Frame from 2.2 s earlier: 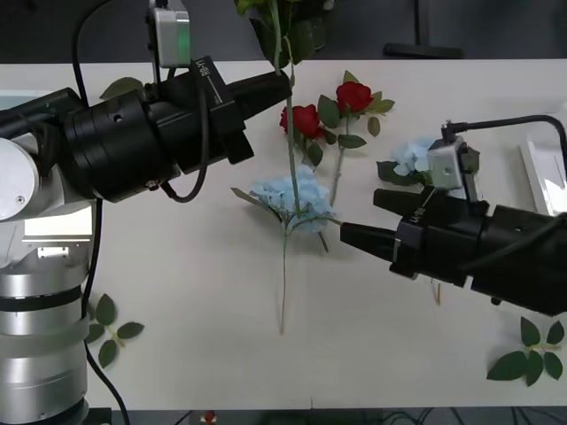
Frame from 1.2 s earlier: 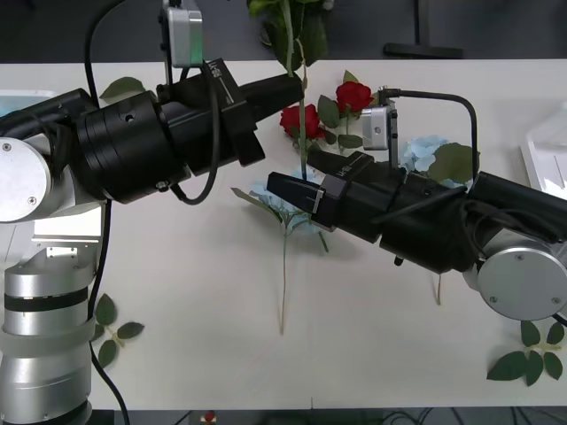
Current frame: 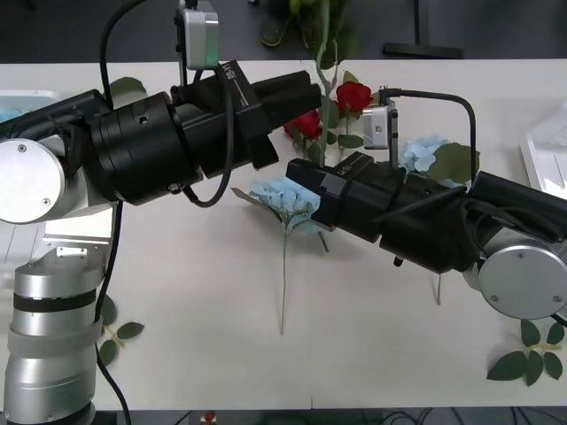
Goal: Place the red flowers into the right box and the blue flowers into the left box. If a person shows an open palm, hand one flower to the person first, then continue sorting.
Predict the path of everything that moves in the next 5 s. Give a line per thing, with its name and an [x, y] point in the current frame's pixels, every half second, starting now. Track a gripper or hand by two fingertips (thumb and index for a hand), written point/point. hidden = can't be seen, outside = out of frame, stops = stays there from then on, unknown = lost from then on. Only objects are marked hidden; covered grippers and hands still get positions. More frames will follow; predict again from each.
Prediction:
long-stemmed red rose: [324, 78] [332, 78] [452, 55] [545, 101] hidden hidden hidden hidden hidden hidden hidden
blue hydrangea: [291, 230] [291, 230] [291, 230] [291, 230] [291, 230] [291, 230] [291, 230] [290, 231] [289, 231] [280, 227] [212, 199]
left gripper: [320, 95]/[308, 78] [337, 113]/[295, 67] [272, 158]/[235, 117] [256, 199]/[237, 182] [273, 229]/[254, 216] [292, 245]/[267, 231] [299, 253]/[269, 244] [293, 256]/[271, 249] [286, 256]/[272, 252] [271, 252]/[265, 250] [203, 228]/[197, 225]
right gripper: [289, 170]/[295, 165] [292, 171]/[299, 166] [429, 136]/[431, 131] outside outside outside outside outside outside [467, 224]/[497, 210] [406, 236]/[437, 225]

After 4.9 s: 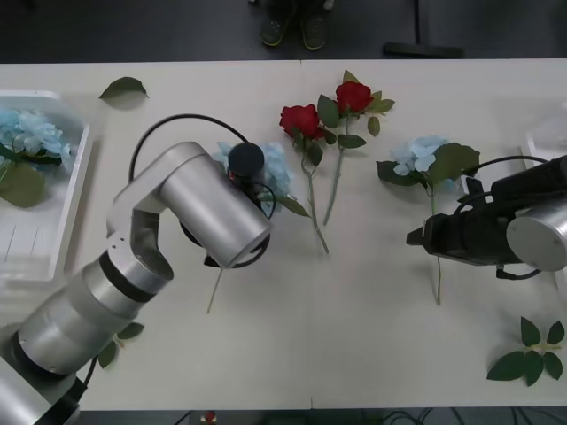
blue hydrangea: [246, 205] [74, 173] hidden hidden [11, 173] stops
blue hydrangea with broad leaves: [431, 197] [431, 197] [431, 194] [445, 181] [459, 139] [442, 63] [379, 2] hidden hidden hidden hidden
left gripper: [237, 234]/[231, 231] [67, 205]/[60, 203] outside outside outside outside outside outside outside outside outside
right gripper: [408, 239]/[436, 227] [402, 224]/[439, 219] [423, 217]/[436, 214] [437, 201]/[449, 198] [450, 162]/[459, 159] [455, 119]/[464, 115] outside outside outside outside outside
human hand: outside outside outside outside [236, 27]/[275, 56] [205, 61]/[267, 127] [203, 82]/[268, 138] [329, 33]/[351, 23] outside outside outside

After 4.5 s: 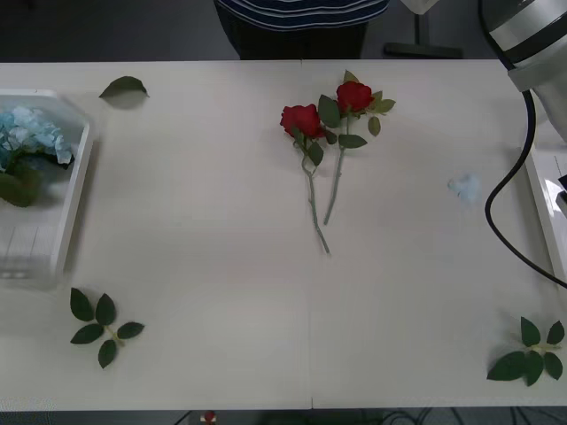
left gripper: outside outside outside outside outside outside outside [36, 190]/[12, 178] [91, 200]/[65, 185] [146, 210]/[117, 191] [195, 219]/[164, 197]
right gripper: outside outside outside outside [418, 152]/[362, 118] [396, 160]/[349, 132] [374, 168]/[336, 146] [356, 174]/[327, 158] [353, 174]/[331, 163] [350, 174]/[335, 167] [347, 175]/[338, 171]

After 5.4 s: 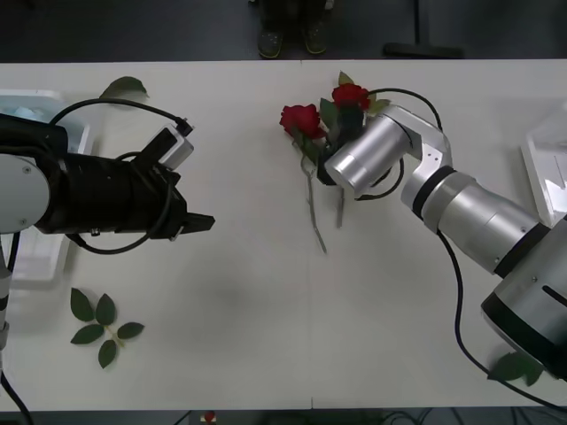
red rose with spread leaves: [346, 140] [396, 124] [477, 78] hidden hidden hidden hidden hidden hidden hidden hidden
light green leaf sprig: [361, 104] [386, 119] [387, 119] [387, 119] [387, 119] [387, 119] [387, 119] [387, 119] [387, 119] hidden hidden
left gripper: [214, 221]/[182, 198] [208, 220]/[177, 188] [206, 212]/[186, 154] [219, 195]/[204, 135] stops
right gripper: [345, 175]/[336, 172] [399, 143]/[390, 142] [485, 97]/[478, 91] outside outside outside outside outside [484, 166]/[494, 140] [403, 179]/[386, 159] [336, 190]/[296, 174]

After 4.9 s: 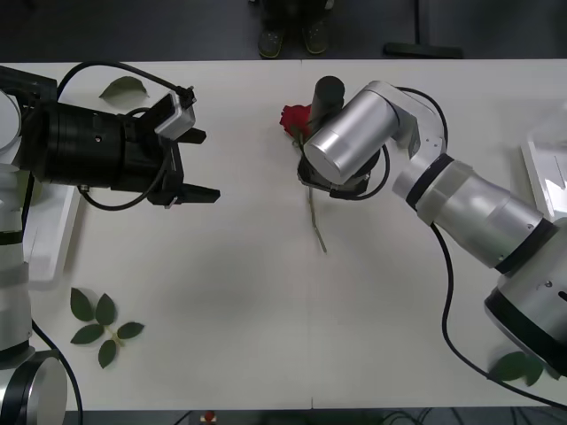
red rose with bent stem: [307, 163] [307, 163] [307, 163] [307, 163] [328, 161] [433, 114] [558, 51] hidden hidden hidden hidden
right gripper: [338, 189]/[299, 174] [326, 194]/[285, 177] [320, 193]/[285, 181] [314, 189]/[300, 184] [335, 183]/[326, 181] outside outside outside outside outside outside

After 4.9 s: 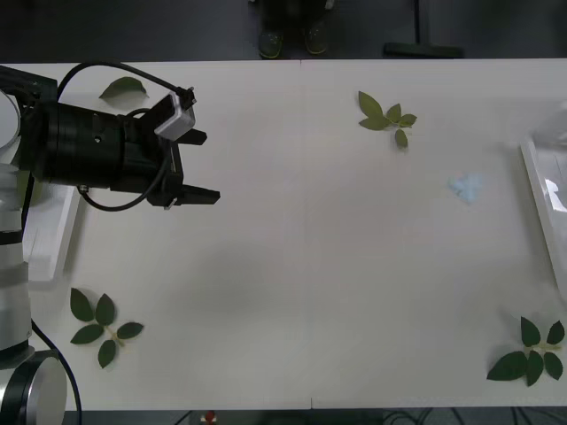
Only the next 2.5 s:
right gripper: outside outside outside [474, 210]/[467, 159] [438, 228]/[436, 177] [430, 211]/[431, 159]

